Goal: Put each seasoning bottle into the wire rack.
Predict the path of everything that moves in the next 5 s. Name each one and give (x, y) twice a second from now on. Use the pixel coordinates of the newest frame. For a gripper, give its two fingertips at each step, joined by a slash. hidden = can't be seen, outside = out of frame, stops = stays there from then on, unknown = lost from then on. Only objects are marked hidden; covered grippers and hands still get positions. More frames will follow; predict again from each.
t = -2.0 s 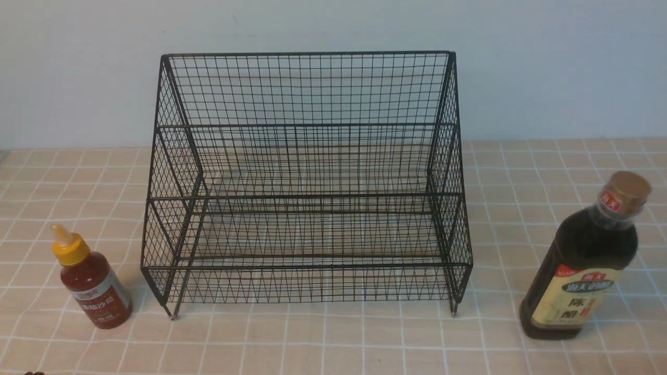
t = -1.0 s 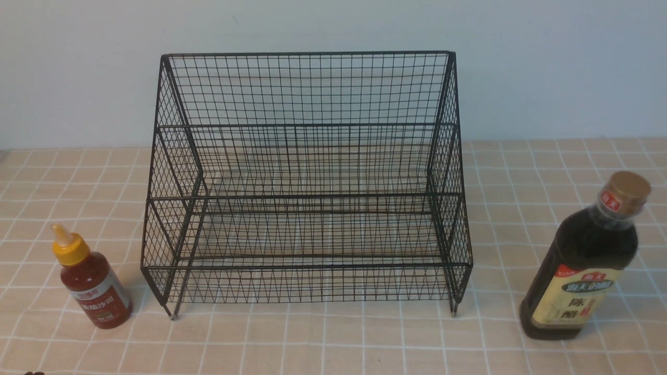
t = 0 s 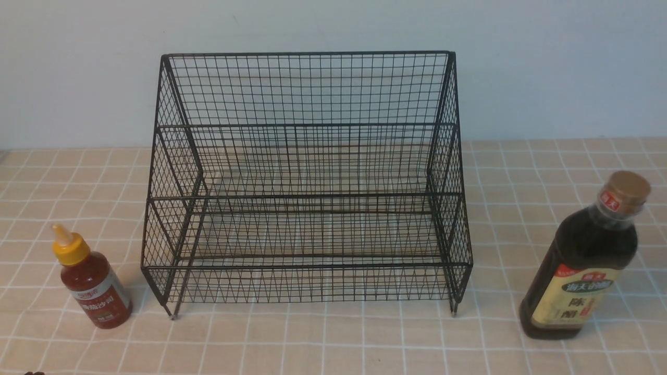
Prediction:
dark vinegar bottle: (584, 262) (584, 262) (584, 262) (592, 237) (619, 123) (558, 130) (428, 157) (428, 187) (430, 206) stops
robot's right gripper: outside (652, 150)/outside (567, 197)/(624, 191) (586, 192)/(619, 185) outside outside (405, 57)/(434, 48) (407, 116)/(435, 107) (412, 136)/(442, 126) (429, 89)/(479, 70) outside

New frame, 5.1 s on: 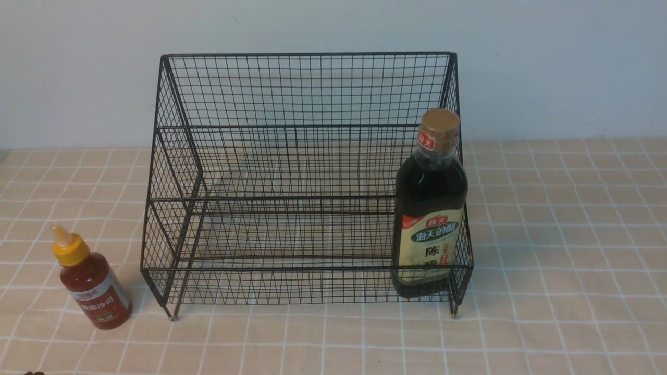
robot's left gripper: outside outside outside outside outside outside outside outside outside/(4, 223) (16, 211)/(65, 202) (54, 229)/(77, 223)

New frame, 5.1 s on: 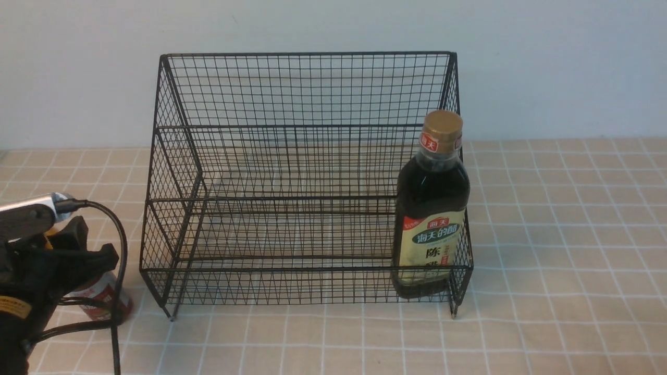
red sauce bottle with yellow cap: (92, 280) (131, 250) (171, 219) (200, 214) (209, 240) (211, 248) stops
robot's left gripper: (58, 227)/(81, 221) (21, 119)/(51, 120) (158, 104)/(184, 109) (204, 152)/(226, 157) (214, 184)/(235, 189) (207, 192)/(242, 199) (162, 116)/(178, 118) (92, 168)/(92, 168) (69, 168)/(69, 168) (26, 346)/(26, 346) outside

